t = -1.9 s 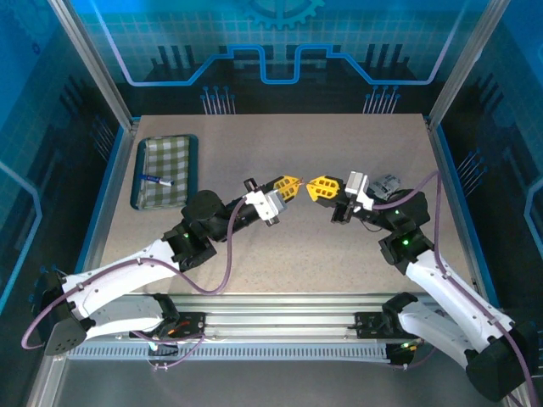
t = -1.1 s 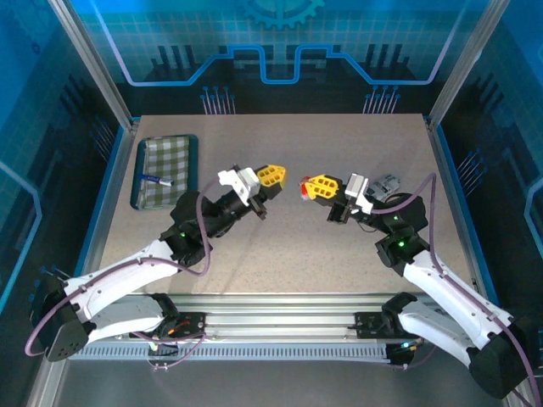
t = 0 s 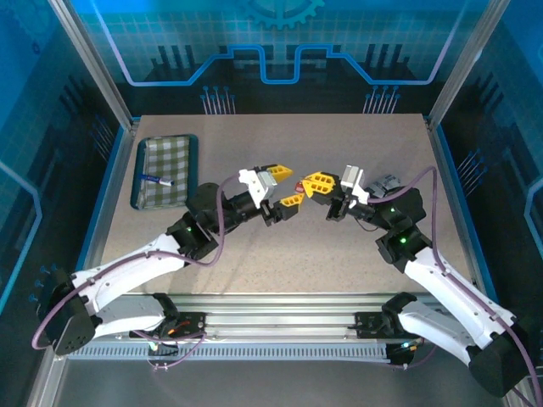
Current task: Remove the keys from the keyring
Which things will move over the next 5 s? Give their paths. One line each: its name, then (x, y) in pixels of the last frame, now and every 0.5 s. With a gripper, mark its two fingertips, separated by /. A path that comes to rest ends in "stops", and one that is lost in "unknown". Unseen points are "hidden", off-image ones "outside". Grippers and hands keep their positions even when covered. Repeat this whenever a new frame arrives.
keyring with red tag and key: (301, 186) (297, 188) (294, 183) (293, 182) (292, 187) (290, 192) (289, 191) (288, 195) stops
robot's left gripper: (292, 172)/(303, 193) (298, 169)/(308, 189) (302, 178)/(302, 179) (301, 183)/(301, 183) (301, 186)/(301, 187) (299, 193)/(299, 193) (298, 192)/(298, 192) (292, 182)/(294, 191) (282, 169)/(289, 191) (265, 165)/(280, 191) (273, 169)/(287, 200)
robot's right gripper: (305, 180)/(305, 180) (301, 186)/(301, 186) (304, 185)/(304, 185) (306, 181)/(306, 181) (307, 186)/(307, 186) (306, 193)/(306, 193) (303, 196)/(303, 196) (301, 199)/(301, 199) (296, 194)/(296, 194) (295, 192)/(295, 192) (294, 190)/(294, 190)

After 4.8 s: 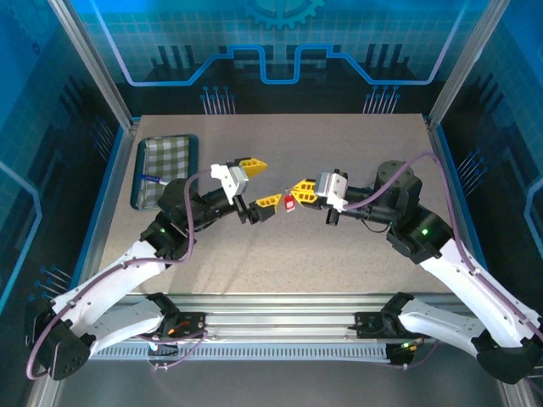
keyring with red tag and key: (289, 199) (290, 197) (289, 192) (288, 189) (288, 190) (288, 191) (287, 192) (294, 178) (296, 175) stops
robot's left gripper: (266, 166)/(281, 193) (284, 174)/(296, 206) (291, 177)/(299, 197) (296, 183)/(296, 184) (294, 184)/(295, 185) (296, 187)/(296, 187) (290, 178)/(295, 190) (290, 177)/(298, 200) (280, 161)/(289, 183) (292, 159)/(301, 186) (302, 172)/(302, 172)
robot's right gripper: (294, 190)/(294, 190) (294, 189)/(294, 189) (295, 188)/(295, 188) (298, 184)/(298, 184) (302, 192)/(302, 192) (299, 197)/(299, 197) (296, 190)/(296, 190) (304, 170)/(304, 170) stops

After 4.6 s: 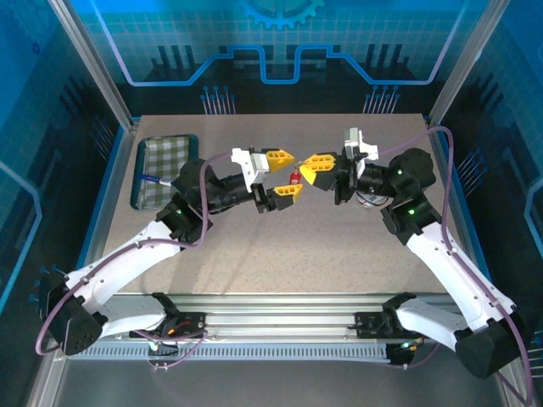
keyring with red tag and key: (296, 175) (294, 170) (293, 175) (292, 179) (291, 184) (290, 189) (290, 190) (292, 189) (293, 186) (291, 182) (291, 180)
robot's left gripper: (295, 160)/(303, 184) (302, 172)/(302, 172) (296, 179)/(297, 179) (293, 183)/(293, 183) (297, 195)/(298, 196) (297, 196)/(298, 196) (296, 188)/(298, 201) (285, 179)/(288, 190) (286, 172)/(290, 188) (292, 175)/(294, 187) (294, 185)/(294, 185)
robot's right gripper: (303, 166)/(303, 166) (303, 167)/(303, 167) (309, 166)/(310, 161) (313, 173)/(314, 168) (301, 186)/(301, 177) (296, 193)/(296, 188) (296, 189)/(296, 189) (297, 183)/(297, 183) stops

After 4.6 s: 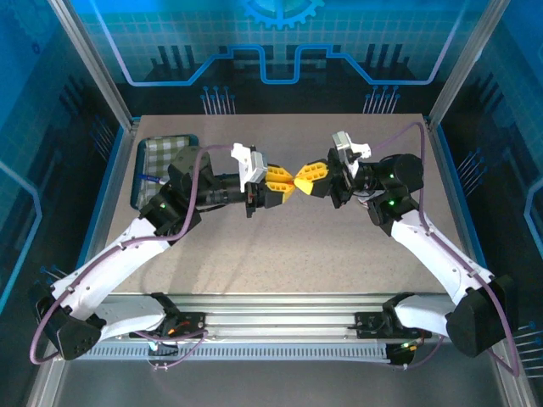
robot's right gripper: (297, 180)/(297, 180) (297, 180)/(296, 177) (306, 191)/(306, 182) (297, 194)/(299, 182) (305, 185)/(307, 176) (302, 186)/(302, 183) (296, 184)/(296, 181) (294, 184)/(294, 184) (300, 184)/(300, 184) (303, 184)/(303, 184) (306, 180)/(306, 180)

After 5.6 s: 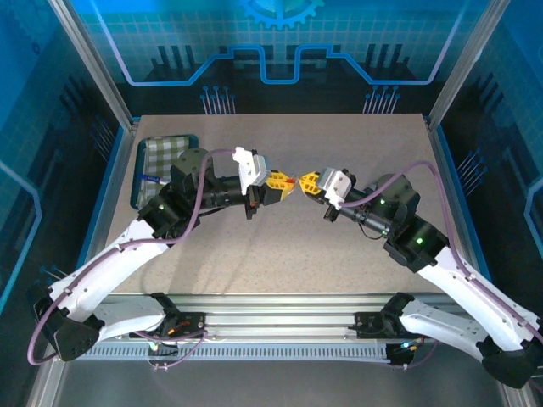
robot's left gripper: (292, 184)/(292, 184) (290, 191)/(290, 191) (287, 184)/(287, 184) (291, 182)/(291, 182) (293, 183)/(293, 183) (292, 181)/(292, 181) (289, 179)/(289, 179) (288, 177)/(288, 177) (287, 176)/(287, 176) stops
robot's right gripper: (302, 180)/(302, 180) (300, 186)/(300, 185) (314, 186)/(324, 171) (309, 172)/(307, 159) (303, 192)/(295, 176) (299, 186)/(297, 182) (302, 183)/(300, 180) (297, 184)/(294, 179) (296, 183)/(293, 178) (293, 177)/(293, 177) (296, 178)/(296, 178)

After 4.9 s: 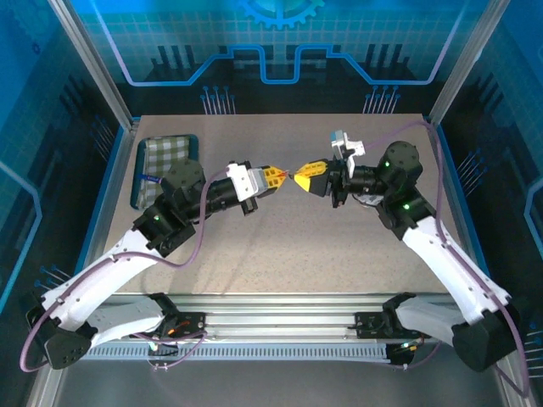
keyring with red tag and key: (285, 176) (286, 180) (289, 176) (290, 183) (292, 180) (293, 177) (291, 178) (290, 181) (286, 184) (283, 187) (282, 188)
robot's left gripper: (284, 175)/(284, 175) (285, 178)/(285, 178) (286, 178)/(288, 183) (288, 171)/(297, 194) (292, 163)/(303, 187) (299, 177)/(299, 177) (295, 178)/(295, 178) (292, 181)/(292, 181) (290, 184)/(290, 184) (287, 184)/(287, 184) (284, 185)/(284, 185)
robot's right gripper: (297, 176)/(297, 176) (295, 182)/(295, 182) (303, 175)/(303, 175) (302, 177)/(302, 177) (299, 182)/(299, 182) (305, 176)/(305, 176) (306, 177)/(306, 177) (304, 183)/(304, 183) (298, 191)/(298, 191) (291, 192)/(291, 192) (288, 194)/(288, 194)

